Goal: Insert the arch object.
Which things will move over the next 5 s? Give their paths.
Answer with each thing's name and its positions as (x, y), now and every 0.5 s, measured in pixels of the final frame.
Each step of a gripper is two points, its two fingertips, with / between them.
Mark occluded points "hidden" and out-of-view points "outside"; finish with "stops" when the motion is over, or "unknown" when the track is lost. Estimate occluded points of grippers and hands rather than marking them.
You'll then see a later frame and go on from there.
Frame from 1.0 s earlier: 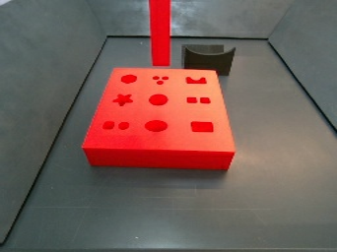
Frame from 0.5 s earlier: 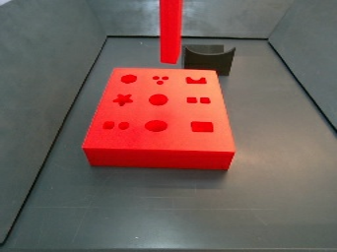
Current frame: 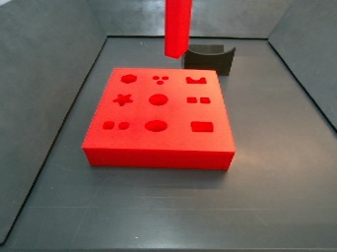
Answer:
red arch peg: (178, 22) (181, 18) (184, 17) (191, 20) (197, 25) (204, 31) (203, 34) (201, 38) (200, 42) (203, 50) (200, 60)
robot gripper: outside outside outside outside outside (210, 11)/(207, 4) (208, 14)/(206, 7) (206, 19)/(204, 12) (204, 25)/(202, 17) (208, 34)/(206, 26) (203, 48)/(201, 39)

